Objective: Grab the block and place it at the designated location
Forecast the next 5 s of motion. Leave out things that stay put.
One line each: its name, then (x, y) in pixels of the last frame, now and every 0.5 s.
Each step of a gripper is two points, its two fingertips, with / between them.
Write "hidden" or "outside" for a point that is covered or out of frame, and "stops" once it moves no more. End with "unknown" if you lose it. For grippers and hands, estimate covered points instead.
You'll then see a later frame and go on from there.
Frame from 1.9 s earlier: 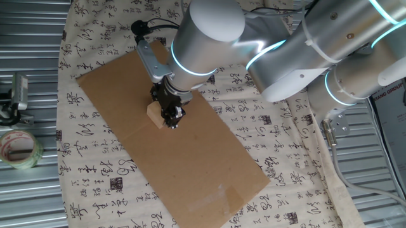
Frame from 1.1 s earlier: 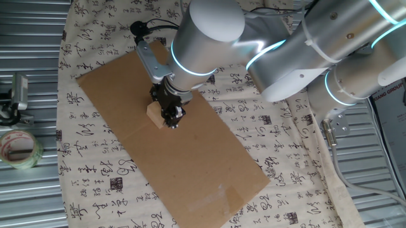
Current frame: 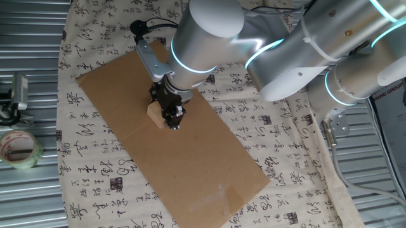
gripper: (165, 123)/(154, 103) (166, 124)/(154, 102) (168, 126)/(153, 98) (169, 124)/(154, 95) (175, 121)/(160, 91) (181, 122)/(167, 90) stops

